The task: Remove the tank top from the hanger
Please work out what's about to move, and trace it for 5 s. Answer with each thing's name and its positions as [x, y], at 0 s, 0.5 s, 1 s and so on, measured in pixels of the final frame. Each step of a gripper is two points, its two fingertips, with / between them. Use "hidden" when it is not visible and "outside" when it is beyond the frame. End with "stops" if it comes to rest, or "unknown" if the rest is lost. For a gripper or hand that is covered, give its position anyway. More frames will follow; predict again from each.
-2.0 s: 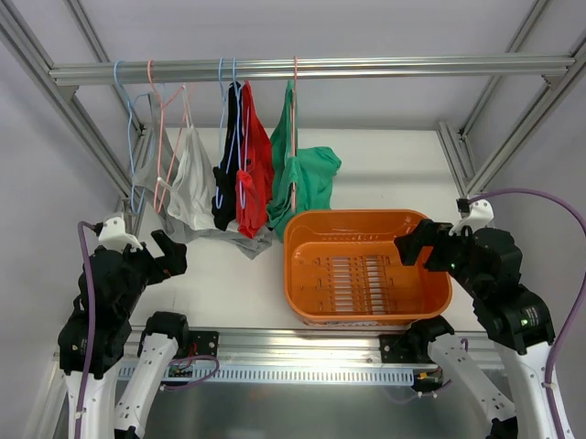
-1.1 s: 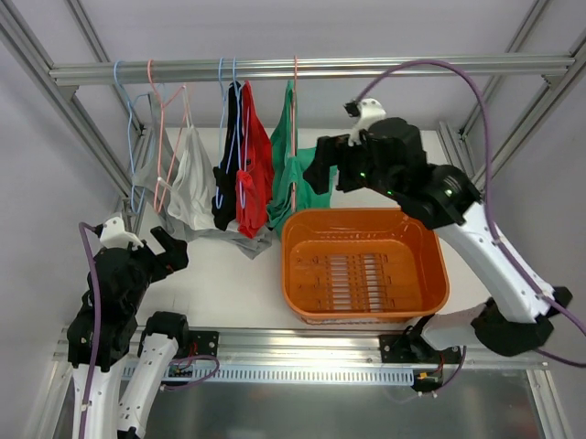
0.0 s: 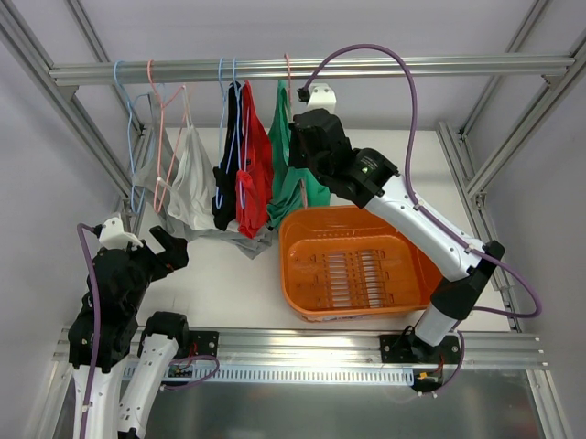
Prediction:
green tank top: [296, 174] [294, 170] [299, 165] [301, 166] [306, 172] [297, 177] [284, 174] [277, 174] [277, 177] [261, 184] [255, 228]
pink wire hanger: [294, 132] [289, 125] [300, 133] [309, 153] [316, 166] [308, 177] [293, 173] [285, 178] [287, 183] [281, 206] [241, 181]
robot's left gripper: [150, 251]/[184, 239] [151, 252]/[184, 240] [151, 252]/[185, 240] [166, 248]/[199, 244] [181, 228]/[211, 243] [193, 182]/[218, 205] [186, 131]/[215, 153] [199, 115]/[222, 129] [202, 122]/[203, 122] [159, 122]/[160, 122] [163, 175]/[164, 176]
robot's right gripper: [293, 144]/[293, 143] [287, 135]/[288, 135] [298, 142]/[299, 142] [309, 167]/[310, 166] [319, 183]/[319, 182] [315, 203]/[316, 202] [307, 201]/[307, 200] [299, 211]/[299, 211] [301, 210]/[301, 209] [325, 251]/[325, 251] [319, 242]/[318, 241]

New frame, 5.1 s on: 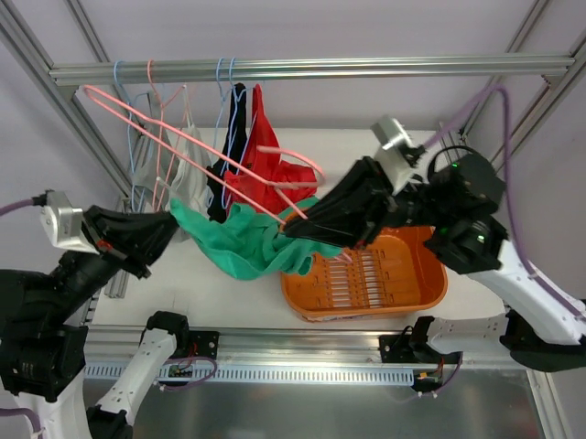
green tank top: [253, 240] [248, 253] [247, 243] [248, 246] [252, 247] [251, 267] [247, 279] stops
pink wire hanger: [230, 174] [202, 141] [214, 108] [247, 103] [276, 104] [271, 127] [268, 145] [284, 174] [286, 157] [278, 134] [275, 133]
robot's left gripper: [184, 210]/[184, 211] [233, 302]/[233, 302] [215, 281]/[216, 281] [186, 280]/[187, 280] [181, 288]/[182, 288] [180, 290]/[180, 290] [183, 291]/[183, 291] [174, 281]/[186, 278] [168, 257]/[201, 251] [176, 252]/[208, 252] [189, 252]/[218, 261]
robot's right gripper: [285, 228]/[285, 227] [197, 210]/[197, 209] [218, 153]/[218, 152] [248, 143]/[249, 143] [270, 139]/[270, 139] [274, 164]/[274, 164] [264, 164]/[264, 164] [291, 185]/[291, 185] [283, 156]/[283, 156] [275, 109]/[275, 109] [273, 118]/[273, 118]

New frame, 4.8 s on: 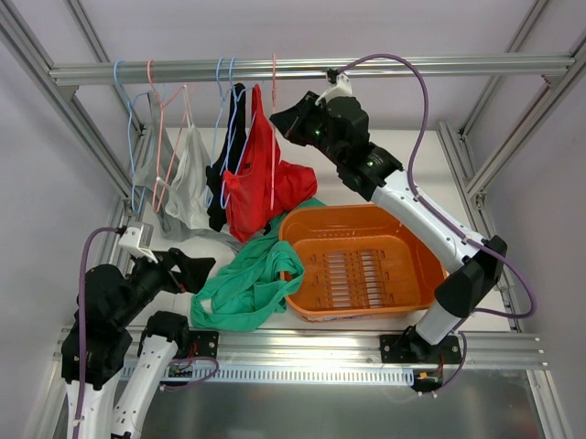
green tank top: [249, 279] [249, 279] [249, 279] [249, 279] [249, 279] [253, 274] [255, 258] [241, 251] [276, 185] [317, 136] [366, 180]
pink wire hanger: [274, 133] [276, 133] [278, 133] [280, 133] [272, 133] [275, 133] [278, 133] [268, 133] hidden hidden [293, 128]
robot's left gripper: [183, 252]/[213, 257] [204, 249]/[230, 257] [226, 260]/[251, 266] [225, 280]/[256, 282] [229, 290]/[246, 288] [240, 277]/[241, 277] [238, 243]/[239, 243] [232, 213]/[233, 213] [257, 86]/[258, 87] [312, 37]/[313, 38] [403, 95]/[404, 96]
robot's right gripper: [273, 117]/[273, 117] [273, 132]/[282, 135] [310, 170]/[335, 168] [334, 211]/[356, 197] [330, 228]/[350, 210] [339, 231]/[358, 211] [350, 223]/[375, 207] [375, 210]/[406, 201] [394, 207]/[428, 202] [448, 217]/[486, 217] [478, 229]/[517, 232]

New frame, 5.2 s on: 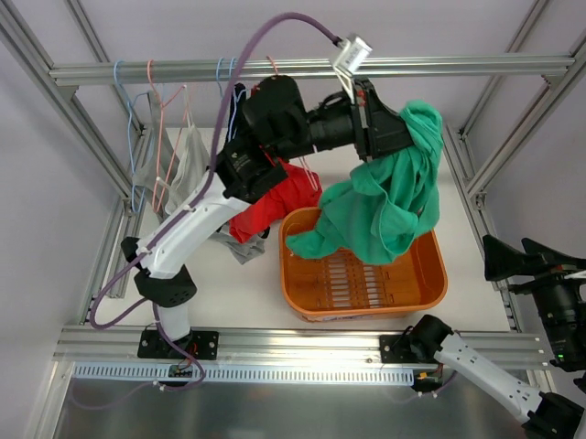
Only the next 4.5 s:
green tank top: [383, 196] [407, 256] [369, 259] [361, 264] [357, 266] stops
pink wire hanger: [293, 128] [268, 133] stops
robot's left gripper: [427, 131]/[428, 132] [429, 195]/[431, 196] [363, 213]/[365, 213] [307, 196]/[343, 209] [200, 215]/[239, 215] [174, 234]/[212, 232] [159, 237]/[196, 229] [149, 245]/[187, 239] stops
robot's right gripper: [489, 234]/[527, 238] [507, 240]/[543, 243] [480, 235]/[518, 235] [410, 220]/[452, 212] [435, 240]/[479, 236] [430, 247]/[472, 243] [442, 229]/[484, 234] [441, 263]/[485, 265] [446, 269]/[491, 272] [447, 267]/[491, 271]

